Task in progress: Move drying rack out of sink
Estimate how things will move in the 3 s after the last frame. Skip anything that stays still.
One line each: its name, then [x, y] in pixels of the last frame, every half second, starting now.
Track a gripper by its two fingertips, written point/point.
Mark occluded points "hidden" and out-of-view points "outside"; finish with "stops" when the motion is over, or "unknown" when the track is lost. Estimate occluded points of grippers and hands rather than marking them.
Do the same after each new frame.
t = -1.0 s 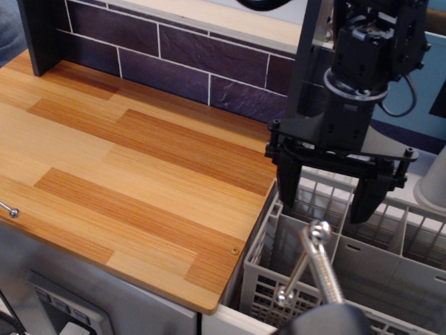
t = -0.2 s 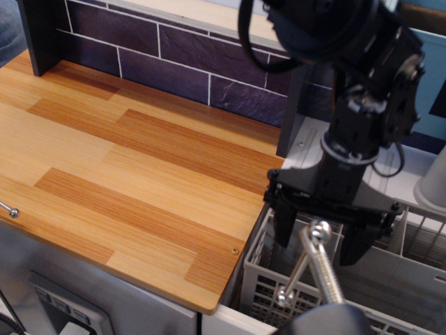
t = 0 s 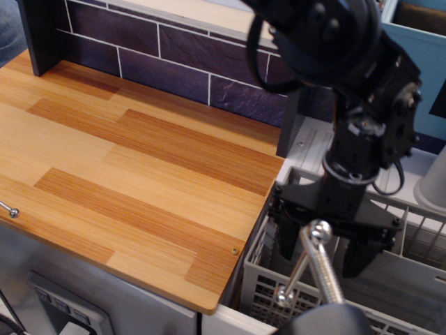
gray plastic drying rack: [385, 293] [385, 293] [385, 293] [384, 254] [352, 181] [305, 167] [228, 163]
black robot gripper: [286, 259]/[348, 276] [297, 278]/[347, 293] [318, 287]/[331, 290] [323, 247]/[337, 251] [280, 158]/[295, 162] [231, 141]/[245, 145] [148, 135]/[161, 140]

